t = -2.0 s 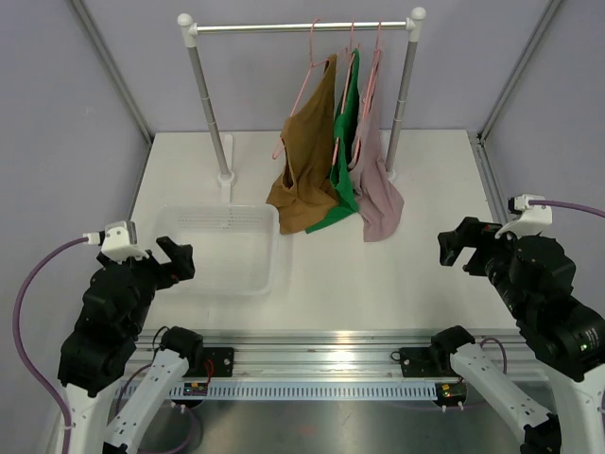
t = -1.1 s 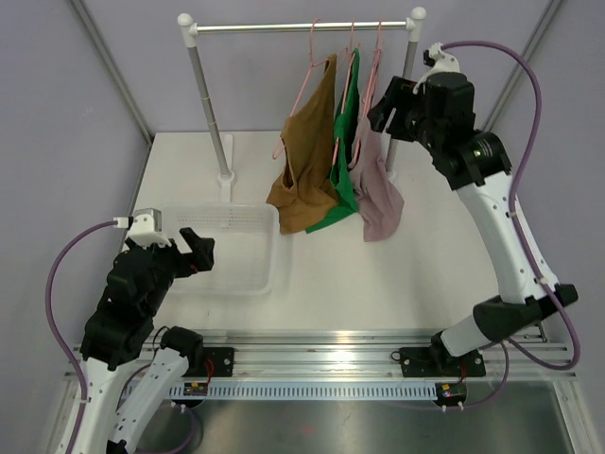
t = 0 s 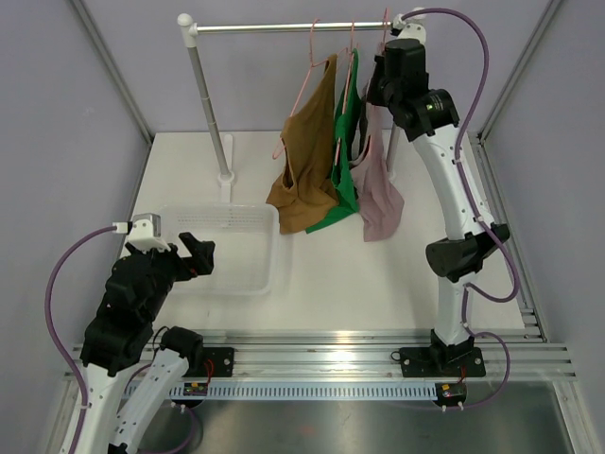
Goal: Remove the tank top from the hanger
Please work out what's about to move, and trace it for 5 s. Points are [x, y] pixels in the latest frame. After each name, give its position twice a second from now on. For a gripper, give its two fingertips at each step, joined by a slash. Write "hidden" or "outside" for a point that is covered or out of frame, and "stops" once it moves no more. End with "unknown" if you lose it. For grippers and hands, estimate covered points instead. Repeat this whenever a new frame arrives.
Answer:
mauve tank top: [377, 173] [384, 185] [395, 219] [402, 269] [403, 280] [388, 268] [375, 278] [370, 296] [363, 297] stops
pink hanger: [375, 92] [399, 120] [417, 188] [425, 245] [427, 263] [421, 267] [396, 222] [397, 158] [404, 125] [395, 91] [388, 91]
robot's left gripper: [178, 246]/[213, 242] [179, 246]/[213, 242] [217, 220]/[246, 221] [329, 201]/[361, 222] [365, 201]/[377, 208] [333, 188]/[333, 188] [315, 216]/[315, 216] [323, 257]/[323, 257] [293, 245]/[315, 257] [268, 245]/[297, 263] [266, 253]/[295, 271]
robot's right gripper: [376, 87]/[376, 87] [404, 98]/[404, 98] [422, 206]/[422, 206] [429, 266]/[429, 266] [426, 271]/[426, 271] [426, 277]/[426, 277] [416, 267]/[416, 267] [412, 168]/[412, 168] [402, 133]/[402, 133] [393, 90]/[393, 90] [383, 97]/[383, 97]

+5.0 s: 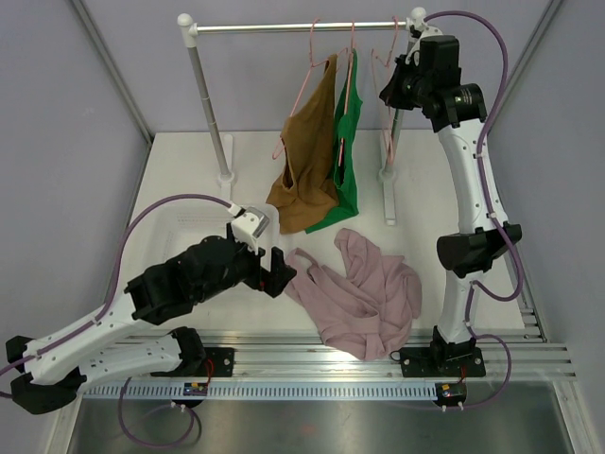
mauve tank top: [362, 297] [362, 297] [362, 297] [366, 302] [330, 271] [238, 226] [205, 258] [213, 257] stops
robot's left gripper: [266, 253]/[295, 271] [294, 253]/[324, 270] [349, 281]/[374, 302] [369, 308]/[369, 308] [340, 241]/[340, 241] [209, 191]/[209, 191] [183, 228]/[214, 221] [178, 229]/[215, 224] [186, 240]/[221, 237] [192, 239]/[227, 238] [196, 240]/[230, 239]
robot's right gripper: [384, 96]/[384, 96] [380, 95]/[416, 99] [422, 183]/[459, 182] [423, 213]/[458, 206] [428, 217]/[464, 210] [429, 211]/[465, 204] [397, 186]/[424, 179] [344, 132]/[368, 134] [343, 101]/[361, 102] [351, 102]/[361, 103] [357, 93]/[359, 93]

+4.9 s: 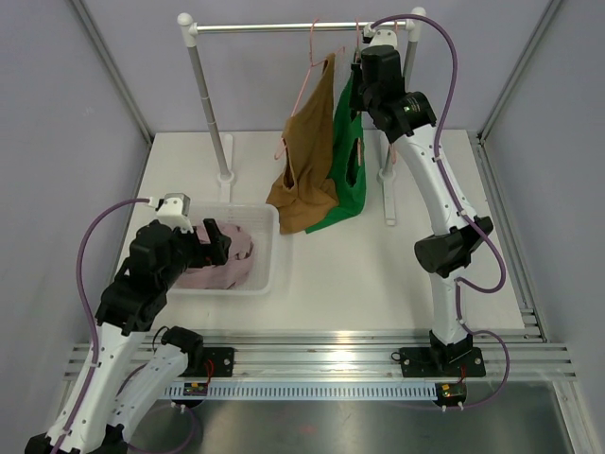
green tank top: [346, 160] [346, 159] [350, 155] [364, 181] [391, 233] [407, 280] [409, 290] [408, 286] [407, 286] [404, 287] [381, 278]
pink hanger: [357, 96] [358, 93] [368, 90] [388, 132] [424, 198] [437, 249] [438, 260] [438, 249] [436, 249] [429, 254] [400, 252]
robot's left gripper: [195, 239]/[230, 239] [196, 240]/[230, 239] [195, 239]/[229, 239] [203, 227]/[236, 227] [302, 201]/[335, 218] [371, 187]/[403, 214] [385, 186]/[406, 204] [370, 189]/[400, 215] [368, 187]/[395, 211] [377, 194]/[378, 195] [298, 179]/[298, 179]
robot's right gripper: [357, 93]/[359, 93] [358, 92]/[358, 92] [367, 81]/[367, 81] [386, 126]/[387, 126] [423, 197]/[424, 197] [447, 252]/[447, 252] [442, 259]/[442, 258] [443, 249]/[444, 248] [439, 245]/[439, 245] [437, 253]/[437, 253] [413, 270]/[414, 270]

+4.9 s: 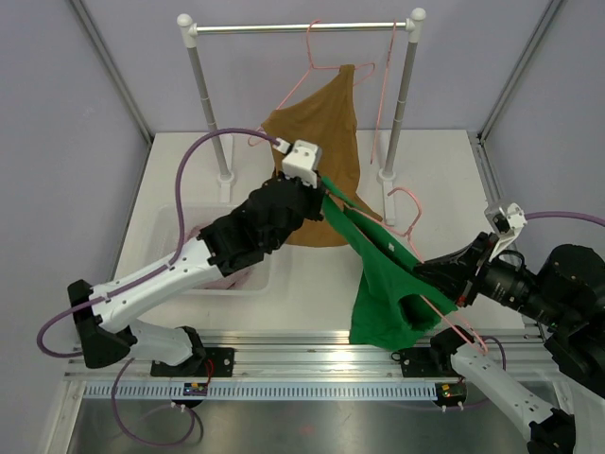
green tank top: [388, 279] [363, 274] [351, 296] [344, 298] stops
pink hanger: [408, 257] [379, 237] [360, 132] [406, 138] [407, 115] [401, 90] [393, 89] [386, 91] [383, 92] stops
robot's left gripper: [324, 183]/[324, 183] [294, 201]/[294, 201] [311, 258]/[311, 258] [269, 243]/[299, 259] [227, 252]/[261, 267] [225, 254]/[258, 269] [224, 253]/[257, 268] [226, 253]/[259, 266] [297, 254]/[327, 270] [332, 288]/[358, 308] [343, 298]/[344, 298]
robot's right gripper: [416, 265]/[416, 264] [396, 252]/[396, 251] [374, 151]/[374, 151] [422, 137]/[423, 137] [397, 123]/[398, 123] [399, 92]/[400, 92] [394, 85]/[394, 85] [382, 91]/[394, 95] [409, 99]/[448, 105] [394, 209]/[422, 204] [402, 228]/[428, 217]

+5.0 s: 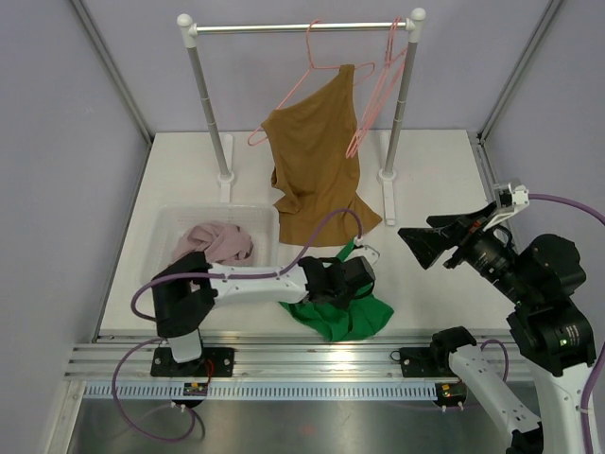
green tank top: [340, 299] [281, 233] [224, 234] [207, 255] stops
robot's left gripper: [342, 295]/[342, 295] [290, 216]/[291, 216] [205, 198]/[205, 198] [216, 249]/[216, 249] [209, 250]/[241, 251] [174, 218]/[213, 214] [157, 228]/[196, 221] [172, 240]/[209, 235] [182, 238]/[218, 236] [188, 237]/[223, 237] [191, 238]/[226, 239]
robot's right gripper: [402, 228]/[428, 217] [408, 229]/[436, 216] [411, 229]/[438, 215] [405, 228]/[431, 213] [401, 231]/[426, 216] [411, 228]/[441, 213] [415, 224]/[445, 213] [345, 135]/[368, 139] [295, 80]/[324, 87] [290, 92]/[311, 95] [300, 96]/[308, 97]

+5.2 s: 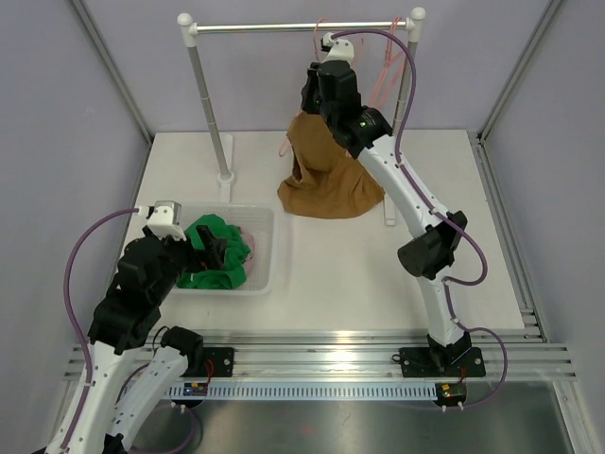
brown tank top: [329, 159] [324, 166] [324, 166] [324, 166] [324, 166] [324, 165] [327, 163] [342, 172] [360, 239] [370, 264] [370, 266]
pink hanger: [320, 86] [313, 96] [313, 98] [314, 94] [315, 92] [318, 88] [325, 83] [348, 109] [365, 202] [374, 228] [375, 234]
robot's left gripper: [192, 239]/[226, 239] [193, 239]/[227, 239] [193, 239]/[227, 239] [193, 239]/[227, 239] [193, 239]/[227, 239] [193, 239]/[227, 239] [193, 239]/[227, 239] [194, 237]/[228, 238] [247, 210]/[272, 216] [312, 207]/[339, 227] [321, 201]/[324, 203]
robot's right gripper: [305, 91]/[310, 91] [312, 95]/[313, 95] [313, 97]/[314, 97] [313, 103]/[319, 103] [316, 106]/[318, 106] [318, 102]/[320, 102] [323, 91]/[324, 91] [350, 117]/[352, 117] [376, 220]/[377, 220] [383, 245]/[383, 245] [384, 251]/[385, 250]

